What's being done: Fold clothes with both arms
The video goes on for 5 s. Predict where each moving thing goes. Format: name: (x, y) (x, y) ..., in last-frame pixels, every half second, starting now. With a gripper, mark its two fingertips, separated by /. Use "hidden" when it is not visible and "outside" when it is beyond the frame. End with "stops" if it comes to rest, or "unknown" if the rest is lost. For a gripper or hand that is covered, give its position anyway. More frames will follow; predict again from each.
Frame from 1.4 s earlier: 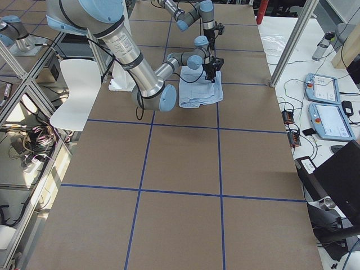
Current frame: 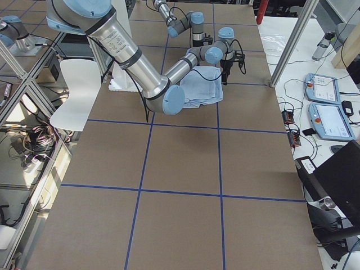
robot's left gripper: (200, 60)/(198, 66) (194, 64)/(192, 70) (193, 64)/(190, 71) (191, 62)/(189, 69) (191, 57)/(188, 63) (199, 41)/(195, 47) (206, 21)/(201, 27) (210, 3)/(205, 9) outside outside outside
robot's right gripper: (228, 75)/(225, 84) (228, 78)/(226, 88) (228, 79)/(226, 89) (228, 79)/(226, 89) (228, 80)/(226, 90) (231, 95)/(232, 106) (227, 124)/(231, 138) (211, 148)/(216, 164) (196, 162)/(198, 179) (187, 164)/(188, 183) (182, 166)/(182, 185)

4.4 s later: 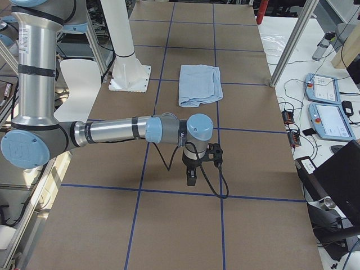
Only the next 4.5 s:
robot's right gripper: (189, 164)/(190, 183) (182, 166)/(182, 185) stops

